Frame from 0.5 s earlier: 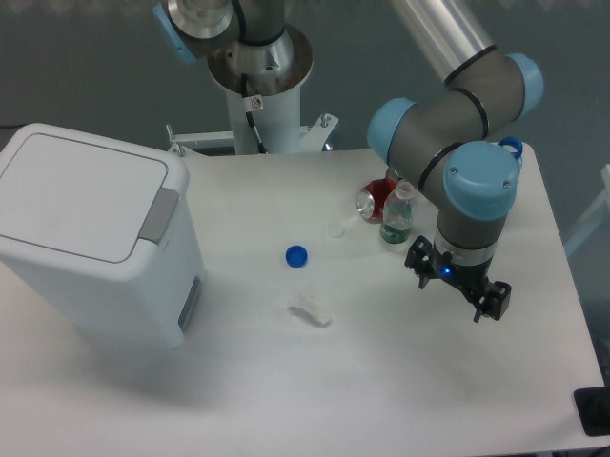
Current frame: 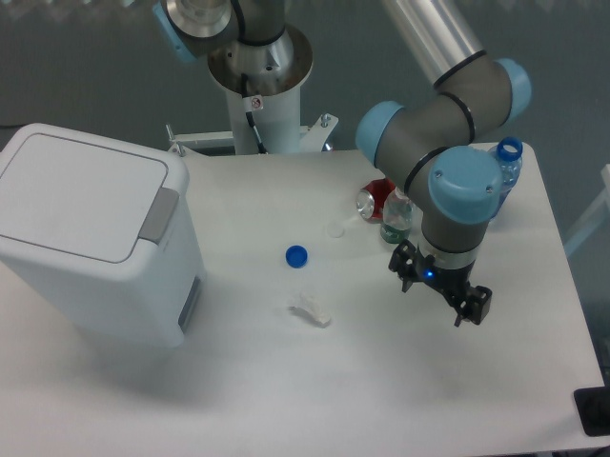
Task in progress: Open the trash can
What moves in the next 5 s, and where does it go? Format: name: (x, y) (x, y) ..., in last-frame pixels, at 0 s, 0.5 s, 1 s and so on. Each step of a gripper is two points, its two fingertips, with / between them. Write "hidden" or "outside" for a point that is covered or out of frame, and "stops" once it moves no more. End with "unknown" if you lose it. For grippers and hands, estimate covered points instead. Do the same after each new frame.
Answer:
white trash can lid: (80, 196) (80, 196) (80, 196) (80, 196) (80, 196) (80, 196) (80, 196) (80, 196) (80, 196) (15, 140) (10, 144)
gripper: (460, 320)/(411, 289) (442, 328)/(393, 299) (417, 336)/(361, 312) (334, 318)/(307, 310) (222, 280)/(222, 280) (190, 238)/(190, 238) (160, 215)/(160, 215) (159, 219)/(159, 219) (161, 222)/(161, 222) (161, 223)/(161, 223) (199, 232)/(152, 205)

